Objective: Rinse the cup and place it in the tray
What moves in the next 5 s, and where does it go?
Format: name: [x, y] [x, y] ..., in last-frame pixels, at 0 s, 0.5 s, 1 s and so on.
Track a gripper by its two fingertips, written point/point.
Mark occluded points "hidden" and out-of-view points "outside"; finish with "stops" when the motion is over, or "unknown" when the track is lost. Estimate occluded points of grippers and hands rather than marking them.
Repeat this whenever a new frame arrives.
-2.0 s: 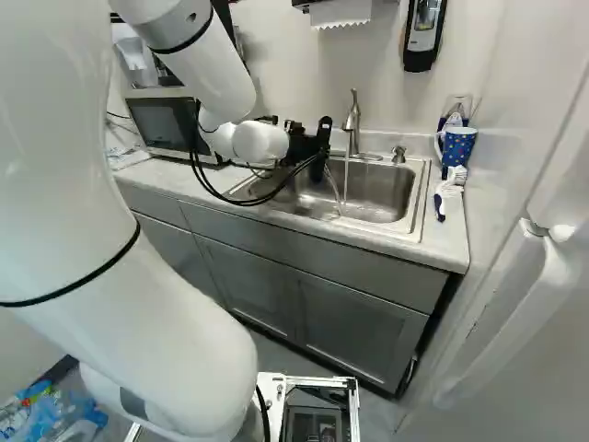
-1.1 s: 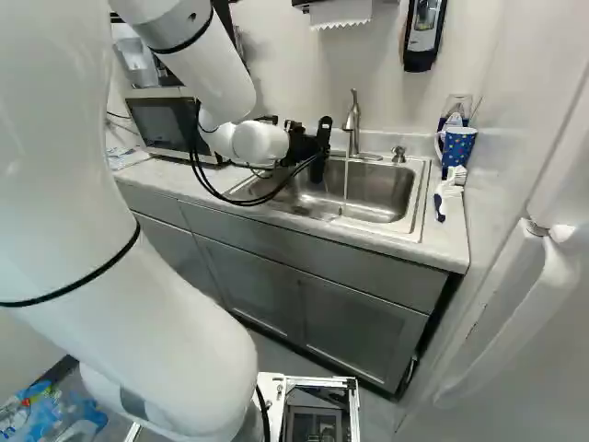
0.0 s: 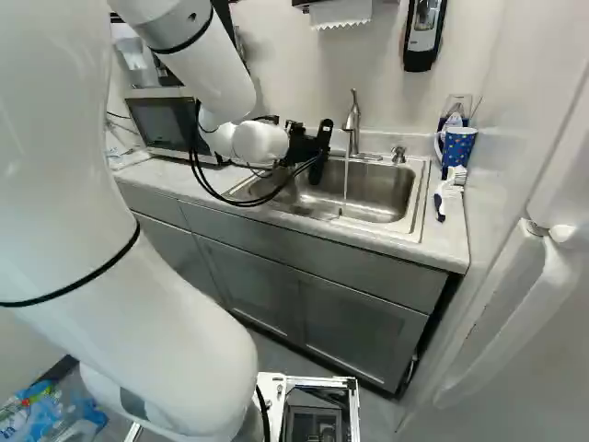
dark plastic cup: [306, 147] [306, 147] [304, 147] [303, 147] [302, 148] [301, 148] [301, 148] [300, 148] [299, 146] [292, 137] [281, 129]
robot gripper: [311, 137]/[305, 157] [307, 136]/[307, 157] [302, 136]/[310, 155] [299, 138]/[311, 153] [296, 139]/[311, 152] [294, 141]/[311, 150] [293, 142]/[311, 149] [291, 144]/[311, 147] [290, 142]/[311, 144] [283, 133]/[303, 135] [272, 126]/[292, 127]

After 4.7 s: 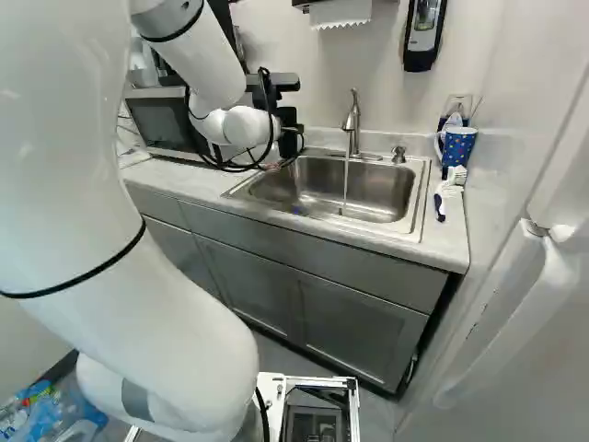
dark plastic cup: [287, 132] [277, 128] [267, 124] [265, 130] [266, 139] stops
robot gripper: [278, 128]/[298, 130] [268, 124]/[288, 126] [258, 120]/[278, 121] [255, 126]/[275, 127] [256, 135]/[276, 136] [253, 137]/[280, 139] [248, 137]/[284, 140] [247, 131]/[285, 134] [246, 122]/[285, 125] [246, 113]/[285, 115] [253, 102]/[292, 104]

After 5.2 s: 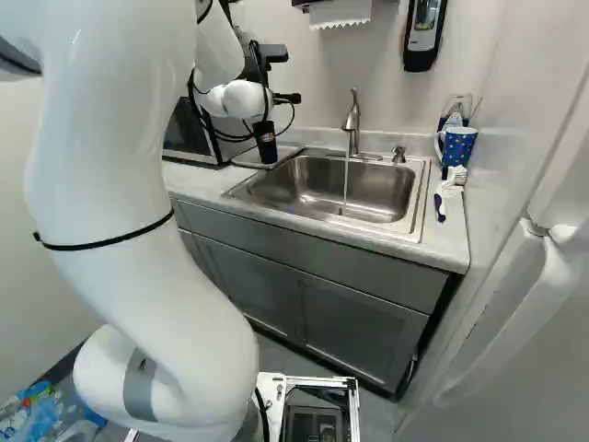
robot gripper: [258, 98]/[297, 99] [270, 86]/[310, 87] [283, 80]/[323, 81] [295, 79]/[336, 80] [307, 78]/[349, 79] [313, 78]/[355, 79] stops

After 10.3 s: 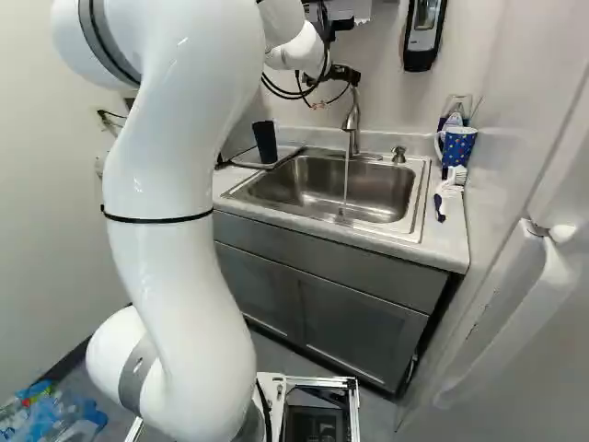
robot gripper: [315, 85]/[355, 87] [315, 91]/[355, 93] [314, 94]/[354, 96] [311, 90]/[353, 92] [306, 77]/[349, 80] [302, 76]/[346, 79] [297, 88]/[341, 91] [292, 100]/[335, 103] [290, 114]/[333, 118] [293, 131]/[337, 136] [298, 140]/[341, 148]

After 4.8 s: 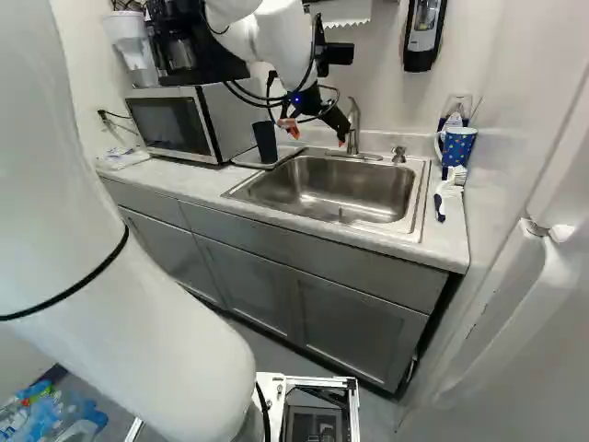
dark plastic cup: [265, 143] [265, 143] [265, 143] [265, 143] [265, 143] [265, 143] [267, 139] [269, 135] [266, 131] [269, 128] [279, 125]
metal faucet handle: [353, 104] [353, 104] [353, 104] [353, 104] [353, 104] [353, 104] [349, 101] [346, 99] [337, 97] [337, 96] [341, 94]

